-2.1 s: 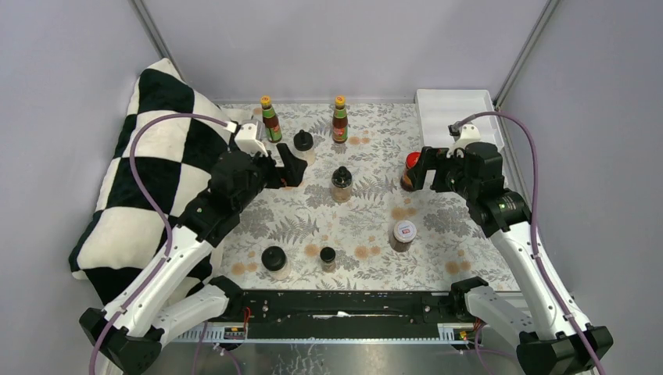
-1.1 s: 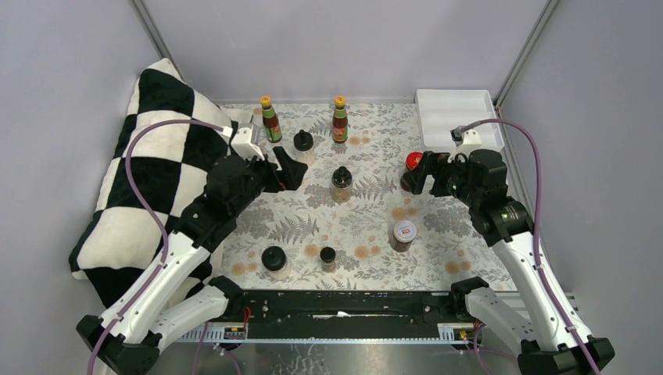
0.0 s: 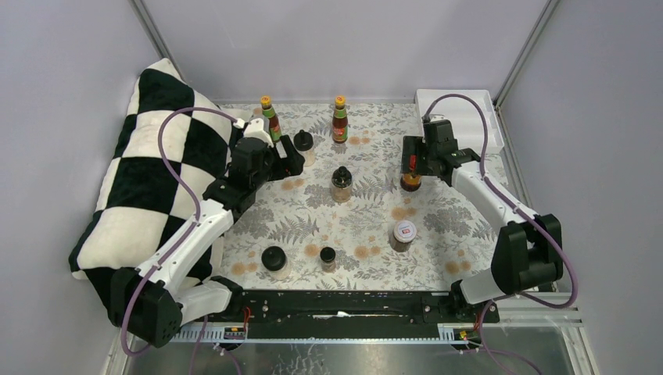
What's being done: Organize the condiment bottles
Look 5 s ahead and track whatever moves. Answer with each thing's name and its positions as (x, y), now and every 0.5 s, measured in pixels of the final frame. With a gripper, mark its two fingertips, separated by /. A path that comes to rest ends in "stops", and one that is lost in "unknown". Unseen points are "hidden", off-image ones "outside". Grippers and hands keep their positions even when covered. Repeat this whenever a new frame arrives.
red-lidded sauce jar: (412, 172) (415, 174) (424, 184) (441, 201) (452, 212) (456, 216) stops
black-capped shaker with brown spice: (342, 184) (342, 184) (342, 184) (342, 184) (342, 184) (342, 184) (342, 184) (342, 184) (342, 184) (343, 184) (364, 181)
robot's right gripper: (404, 167)/(433, 168) (404, 159)/(425, 160) (415, 171)/(437, 174) (435, 183)/(458, 189) (447, 194)/(470, 204) (450, 178)/(481, 192) (396, 168)/(427, 168) (347, 175)/(374, 165) (330, 174)/(355, 163) (332, 180)/(352, 171) (340, 174)/(358, 167)

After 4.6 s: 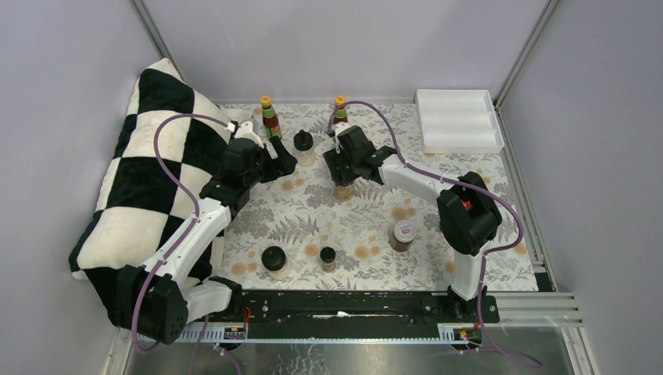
black-capped shaker with brown spice: (344, 183) (371, 180) (400, 177) (437, 176) (464, 184) (469, 188) (470, 189) (470, 189) hidden hidden hidden
robot's right gripper: (333, 178)/(350, 170) (346, 174)/(364, 167) (391, 165)/(410, 164) (433, 165)/(453, 169) (463, 170)/(482, 178) (462, 177)/(486, 188) (465, 168)/(493, 182) (459, 87)/(487, 99) (412, 90)/(434, 96) (413, 113)/(431, 117) (412, 122)/(429, 126)

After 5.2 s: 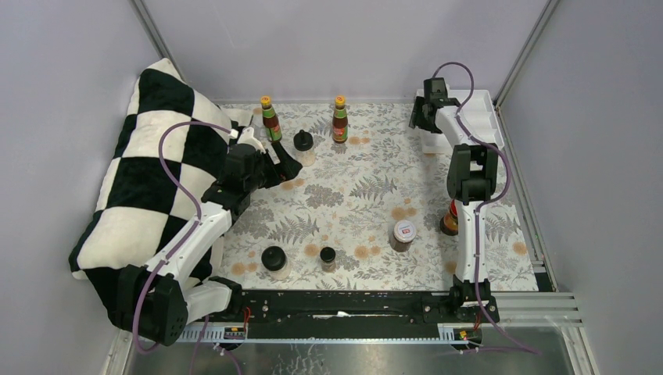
white divided tray: (458, 120) (458, 120) (450, 125) (429, 138) (421, 153) (411, 160) (390, 169) (378, 176) (375, 178) stops
robot's right gripper: (415, 126)/(432, 130) (419, 130)/(427, 132) (410, 137)/(412, 137) (390, 152)/(391, 152) (382, 169)/(383, 169) (371, 178)/(373, 178) (350, 187)/(352, 187) (338, 194)/(339, 194) (333, 193)/(334, 193) (331, 190)/(332, 190) (319, 188)/(333, 190)

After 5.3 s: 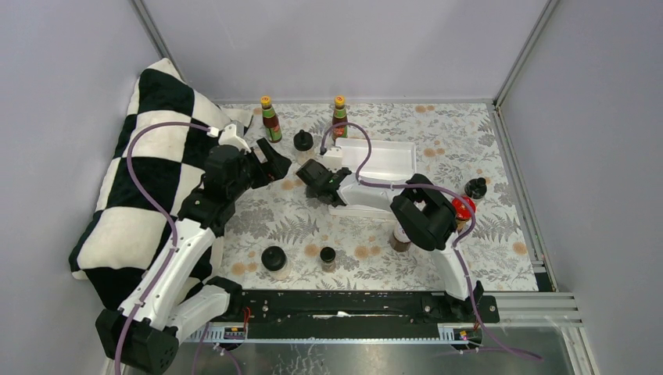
robot's left gripper: (266, 168)/(291, 160) (270, 170)/(294, 161) (289, 170)/(303, 167) (327, 187)/(342, 187) (348, 193)/(363, 194) (354, 197)/(369, 197) (352, 199)/(368, 199) (355, 199)/(372, 199) (360, 196)/(378, 196) (356, 196)/(375, 195) (352, 196)/(371, 195)
robot's right gripper: (316, 189)/(337, 191) (323, 170)/(349, 170) (378, 136)/(381, 137) (383, 125)/(386, 125) (387, 132)/(389, 132) (381, 138)/(383, 138) (370, 145)/(372, 145) (359, 143)/(362, 143) (355, 140)/(357, 140) (349, 139)/(351, 139) (344, 142)/(346, 141)

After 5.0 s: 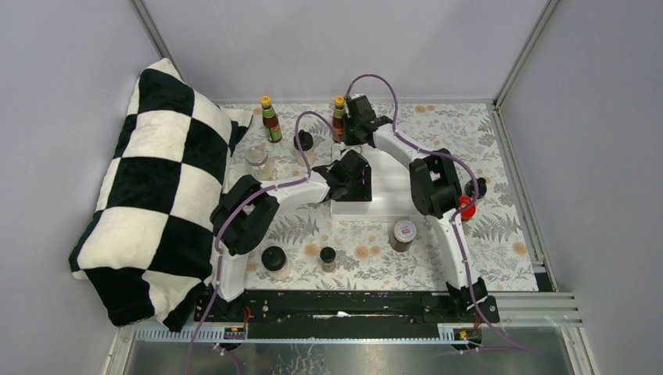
robot's left gripper: (352, 196)/(371, 196) (345, 191)/(365, 191) (338, 173)/(359, 172) (320, 185)/(338, 184) (324, 190)/(340, 189) (326, 184)/(342, 183) (325, 180)/(341, 178) (325, 175)/(340, 173) (322, 174)/(338, 172) (322, 161)/(338, 159) (321, 156)/(338, 154)
robot's right gripper: (345, 141)/(347, 141) (342, 145)/(350, 144) (360, 135)/(373, 135) (388, 138)/(401, 139) (392, 158)/(403, 158) (392, 164)/(403, 164) (391, 166)/(402, 166) (391, 169)/(402, 169) stops

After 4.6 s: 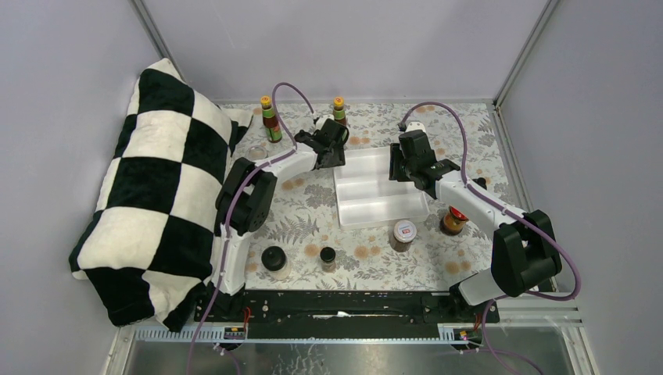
clear glass jar: (260, 163) (260, 163) (260, 163) hidden hidden (260, 163) (260, 163) (261, 163) (263, 163) (267, 162) (278, 158)
robot's left gripper: (322, 161)/(338, 159) (322, 156)/(338, 153) (323, 154)/(340, 151) (318, 142)/(339, 138) (296, 147)/(324, 141) (253, 151)/(280, 140) (246, 160)/(272, 149) (244, 161)/(269, 150) (247, 157)/(267, 148) (250, 159)/(270, 150) (257, 154)/(278, 147)

